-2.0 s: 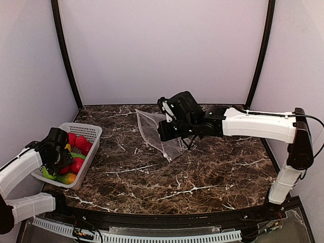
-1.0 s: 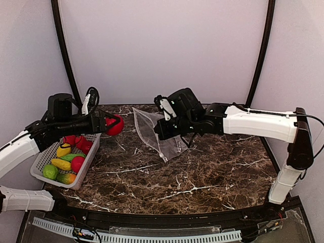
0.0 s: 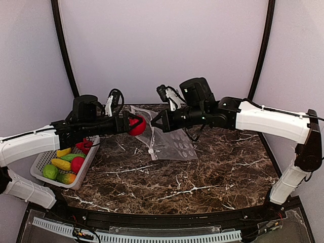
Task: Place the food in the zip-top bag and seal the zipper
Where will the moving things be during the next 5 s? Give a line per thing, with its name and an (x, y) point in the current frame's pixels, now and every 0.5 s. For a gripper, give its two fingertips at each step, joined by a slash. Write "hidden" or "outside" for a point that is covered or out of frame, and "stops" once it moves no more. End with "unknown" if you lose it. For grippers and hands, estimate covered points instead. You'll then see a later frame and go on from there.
round red fruit: (136, 126) (139, 128) (153, 138) (187, 156) (187, 155) (187, 154) stops
left gripper: (139, 119)/(143, 121) (143, 120)/(147, 122) (145, 119)/(149, 122) (142, 120)/(145, 122) (126, 120)/(130, 123) (89, 129)/(95, 134) (81, 139)/(87, 146) (82, 135)/(89, 143) (83, 137)/(90, 144) (83, 136)/(90, 143) (82, 133)/(88, 138)
right gripper: (150, 123)/(151, 124) (148, 123)/(149, 124) (149, 124)/(150, 125) (151, 125)/(151, 126) (154, 125)/(154, 126) (155, 125)/(156, 127) stops

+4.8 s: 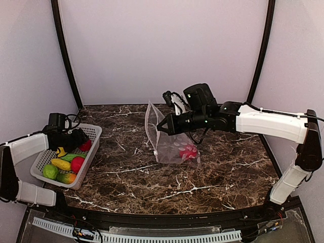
round red fruit: (83, 141) (82, 137) (99, 125) (130, 116) (142, 116) (145, 126) (162, 146) (175, 155) stops
left gripper: (83, 134)/(89, 139) (80, 131)/(86, 134) (97, 119)/(102, 121) (130, 111)/(134, 113) (143, 111)/(146, 113) (148, 122)/(151, 124) (150, 123)/(153, 126) (150, 123)/(153, 126) (116, 125)/(121, 130) (89, 133)/(95, 139) (79, 146)/(83, 154)

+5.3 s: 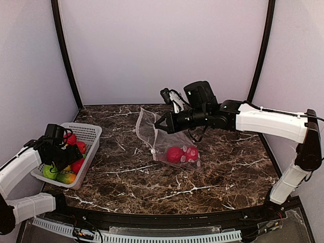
round red fruit: (77, 165) (77, 165) (76, 166) (91, 146) (117, 121) (136, 123) (148, 132) (167, 144) (179, 144) stops
left gripper: (79, 153)/(80, 161) (80, 155)/(80, 163) (81, 157)/(79, 165) (93, 138)/(95, 143) (117, 113)/(121, 115) (137, 116)/(141, 118) (146, 122)/(149, 125) (149, 125)/(152, 129) (145, 123)/(148, 127) (123, 119)/(127, 121) (87, 120)/(93, 125)

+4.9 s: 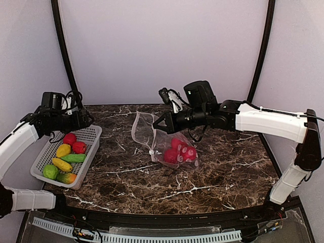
red apple: (79, 147) (79, 147) (81, 147) (80, 147) (79, 146) (73, 134) (104, 132) (137, 130) (151, 138) (160, 148) (161, 148)
left gripper: (89, 116)/(95, 120) (82, 131)/(88, 140) (79, 138)/(88, 144) (77, 141)/(86, 144) (76, 139)/(85, 142) (74, 127)/(79, 129) (106, 125)/(110, 127) (139, 125)/(143, 127) (146, 126)/(150, 129) (145, 127)/(148, 131) (139, 125)/(143, 129)

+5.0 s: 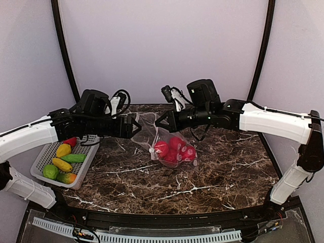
red apple: (161, 148) (161, 148) (160, 148) (160, 148) (160, 148) (160, 148) (160, 148) (161, 148) (162, 145) (163, 143) (164, 142)
round red fruit: (69, 140) (69, 140) (69, 140) (70, 140) (72, 140) (72, 141) (72, 141) (81, 139) (108, 133) (134, 128) (148, 135)
left gripper: (139, 125)/(142, 129) (89, 113)/(94, 117) (74, 122)/(80, 129) (71, 127)/(78, 132) (70, 130)/(78, 133) (69, 133)/(78, 135) (69, 136)/(78, 137) (79, 134)/(87, 135) (108, 128)/(114, 130) (137, 122)/(141, 124) (147, 123)/(149, 126)

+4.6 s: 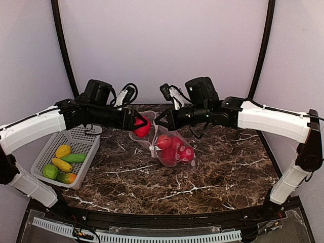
white plastic basket: (67, 155) (67, 155) (67, 155) (67, 155) (67, 155) (67, 155) (71, 156) (79, 148) (79, 140) stops
round red fruit: (141, 127) (151, 138) (158, 147) (159, 147) (159, 148) stops
yellow lemon: (63, 151) (63, 151) (63, 151) (63, 151) (63, 151) (63, 151) (67, 151) (72, 147) (72, 140) hidden hidden
green cucumber: (73, 158) (73, 158) (73, 158) (73, 158) (73, 158) (73, 158) (78, 158) (85, 151) (85, 141) stops
yellow corn cob: (62, 165) (62, 165) (62, 165) (62, 165) (62, 165) (62, 165) (66, 165) (75, 160) (76, 151) hidden hidden
green lime: (50, 172) (50, 172) (50, 172) (50, 172) (50, 172) (50, 172) (54, 172) (67, 167) (69, 158) stops
green-orange mango: (66, 178) (66, 178) (66, 178) (66, 178) (66, 178) (66, 178) (71, 179) (88, 168) (90, 156) (90, 153) (91, 153)
left gripper: (145, 120)/(148, 123) (147, 123)/(150, 127) (149, 125)/(152, 129) (140, 122)/(143, 126) (109, 122)/(114, 127) (92, 143)/(99, 149) (98, 145)/(102, 148) (105, 130)/(108, 132) (103, 118)/(106, 120) (99, 125)/(103, 128) (95, 136)/(99, 140)
right gripper: (154, 120)/(155, 121) (154, 120)/(155, 121) (154, 120)/(155, 121) (154, 120)/(155, 122) (155, 122)/(155, 123) (155, 123)/(155, 125) (155, 123)/(155, 125) (157, 123)/(158, 125) stops

